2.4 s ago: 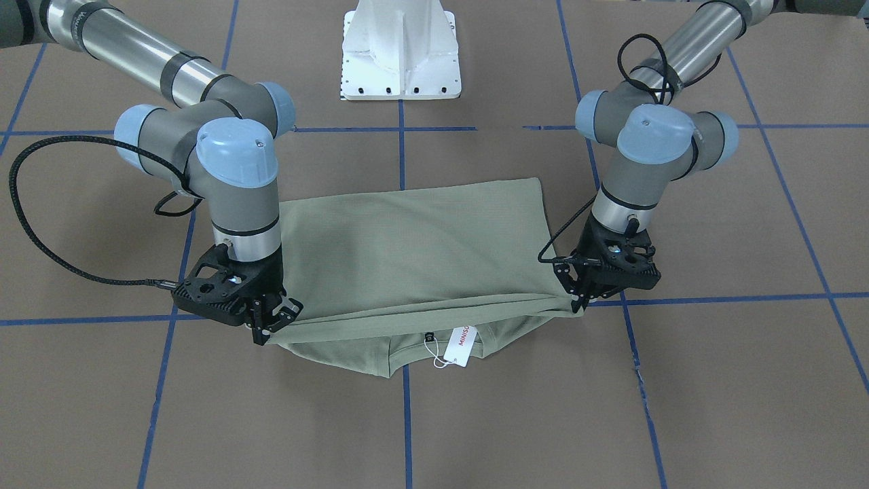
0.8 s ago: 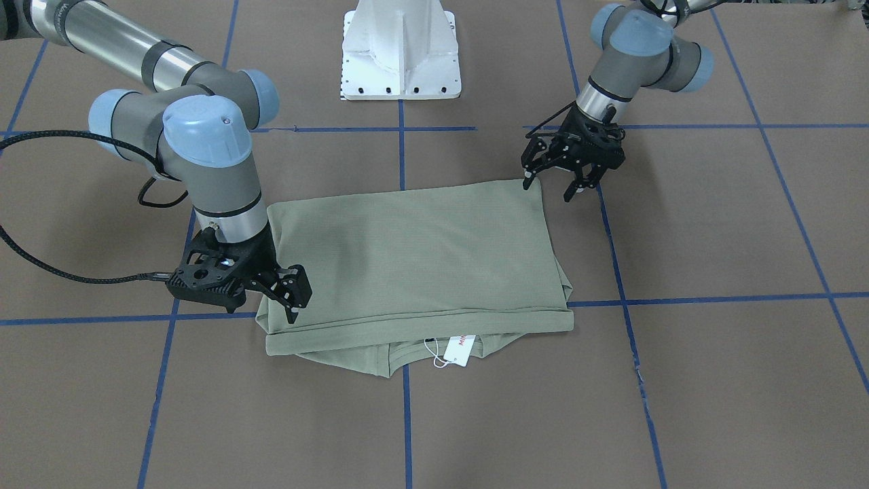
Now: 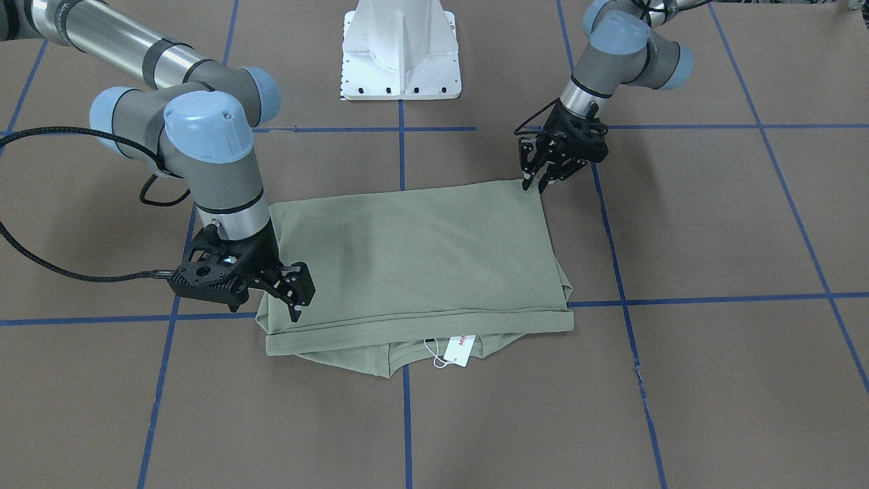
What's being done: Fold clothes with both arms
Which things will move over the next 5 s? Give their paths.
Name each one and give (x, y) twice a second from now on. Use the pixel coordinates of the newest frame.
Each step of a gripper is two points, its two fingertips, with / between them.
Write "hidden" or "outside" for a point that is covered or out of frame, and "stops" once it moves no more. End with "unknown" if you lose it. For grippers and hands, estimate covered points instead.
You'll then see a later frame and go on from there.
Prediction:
olive green shirt: (415, 272) (424, 272) (439, 283) (471, 313) (502, 343) (508, 349) (508, 349) (508, 349) (504, 345) (480, 325) (456, 304)
robot's left gripper: (538, 192)/(521, 188) (543, 193)/(542, 193) (623, 259)/(622, 259) (660, 395)/(659, 395) (666, 451)/(662, 451) (670, 405)/(620, 391) (674, 378)/(615, 360) (671, 375)/(614, 357) (670, 375)/(613, 356) (669, 374)/(612, 356) (657, 369)/(601, 351)
robot's right gripper: (295, 318)/(239, 310) (294, 318)/(238, 309) (295, 317)/(240, 308) (298, 313)/(242, 305) (310, 306)/(255, 298) (371, 304)/(320, 297) (412, 289)/(372, 282) (410, 274)/(375, 269) (399, 274)/(384, 272) (385, 263)/(383, 263) (356, 188)/(354, 187)

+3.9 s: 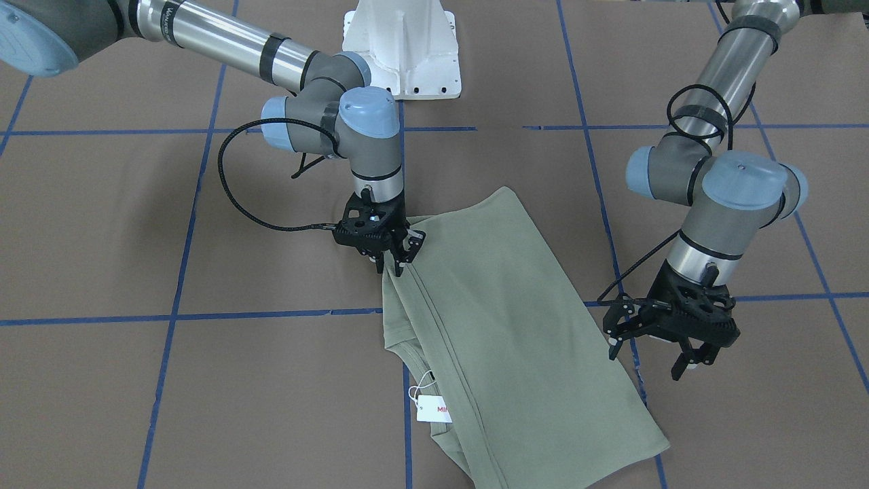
olive green shirt: (508, 349) (484, 328) (460, 308) (436, 287) (434, 285) (434, 285) (434, 285) (434, 285) (434, 285) (432, 283) (428, 280)
robot's left gripper: (670, 375)/(613, 356) (670, 375)/(613, 356) (659, 370)/(603, 352) (647, 365)/(592, 348) (646, 364)/(591, 347) (647, 362)/(593, 346) (649, 359)/(596, 343) (650, 358)/(596, 342) (650, 358)/(596, 342) (647, 357)/(594, 340) (642, 356)/(590, 339)
robot's right gripper: (405, 274)/(379, 270) (389, 269)/(388, 269) (358, 200)/(356, 200) (359, 167)/(351, 166) (374, 162)/(337, 163) (376, 153)/(333, 158) (375, 161)/(344, 165) (376, 163)/(351, 167) (364, 166)/(363, 166) (342, 163)/(341, 163) (329, 156)/(319, 155)

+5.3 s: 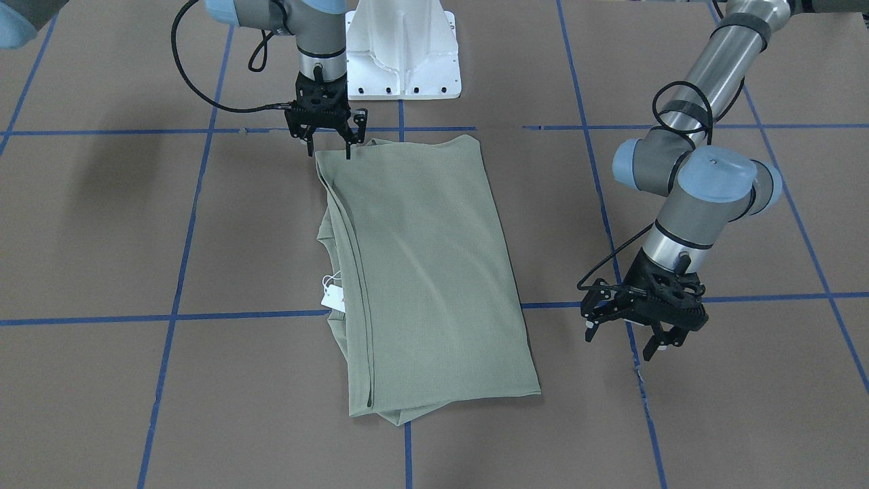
robot's right gripper: (346, 157)/(315, 154) (360, 188)/(311, 191) (358, 211)/(311, 214) (352, 216)/(306, 218) (331, 228)/(284, 230) (287, 245)/(237, 246) (321, 254)/(268, 256) (365, 279)/(313, 281) (364, 294)/(314, 297) (342, 302)/(291, 302) (267, 333)/(211, 331)

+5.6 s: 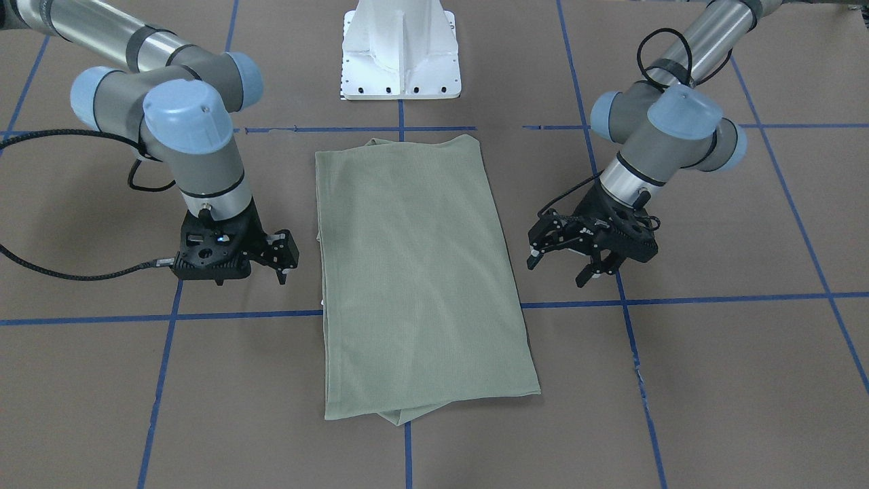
robot's left gripper: (580, 291)/(535, 274) (532, 193)/(494, 178) (511, 145)/(478, 136) (487, 143)/(458, 140) (483, 147)/(456, 145) (481, 150)/(454, 150) (477, 149)/(451, 149) (467, 152)/(458, 152) (462, 150)/(461, 150) (460, 148)/(459, 148) (457, 144)/(456, 144)
robot's right gripper: (281, 284)/(223, 285) (310, 214)/(265, 216) (321, 166)/(282, 169) (326, 162)/(287, 166) (327, 163)/(288, 166) (327, 162)/(289, 166) (327, 162)/(289, 166) (330, 162)/(291, 165) (350, 161)/(315, 155) (367, 168)/(333, 156) (368, 167)/(334, 155)

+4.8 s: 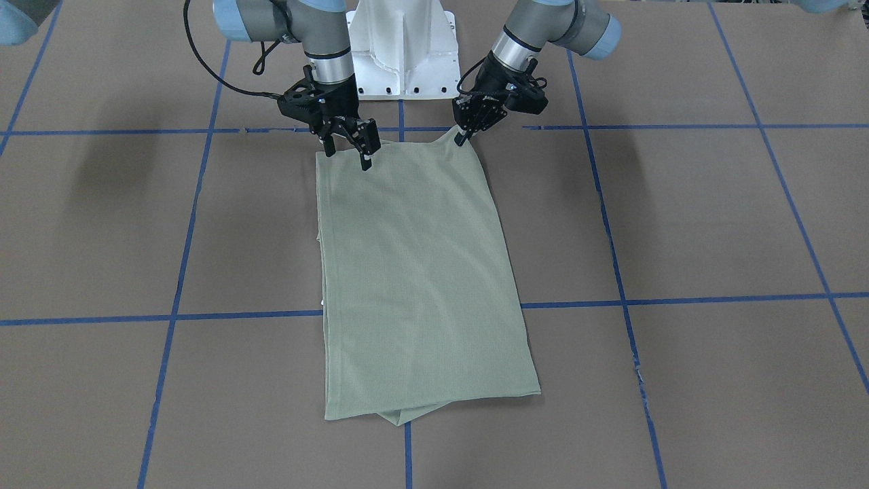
olive green shirt: (421, 280) (421, 280) (421, 280) (421, 277) (422, 274) (422, 270) (421, 263) (420, 254) stops
robot's left gripper: (458, 146)/(457, 146) (456, 143)/(455, 142) (456, 142)/(455, 142) (457, 142)/(456, 142) (457, 142)/(456, 142) (456, 138)/(455, 138) (468, 73)/(467, 72) (464, 79)/(463, 79) (490, 171)/(488, 171) (492, 232)/(490, 232) (498, 264)/(497, 264)
robot's right gripper: (367, 169)/(334, 157) (368, 168)/(335, 156) (367, 173)/(335, 162) (367, 174)/(338, 164) (364, 174)/(354, 170) (363, 167)/(361, 167) (349, 98)/(346, 97) (353, 104)/(351, 104) (362, 184)/(359, 183) (374, 238)/(371, 237) (372, 276)/(370, 275)

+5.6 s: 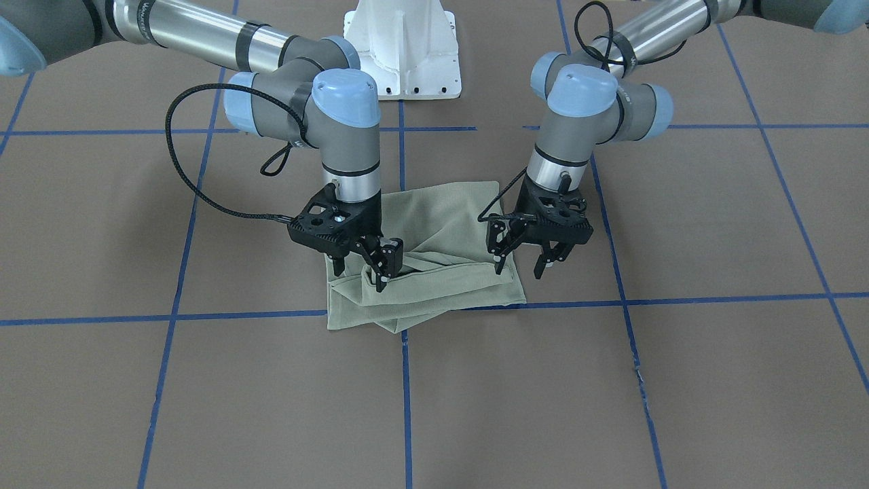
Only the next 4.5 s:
robot's left gripper: (529, 276)/(500, 273) (565, 281)/(514, 269) stops
robot's right gripper: (378, 290)/(344, 277) (410, 257)/(364, 245) (417, 241)/(372, 233) (405, 286)/(358, 276) (336, 359)/(284, 345) (357, 345)/(302, 335) (382, 296)/(332, 287) (391, 271)/(342, 265) (367, 287)/(319, 284) (293, 349)/(236, 346)

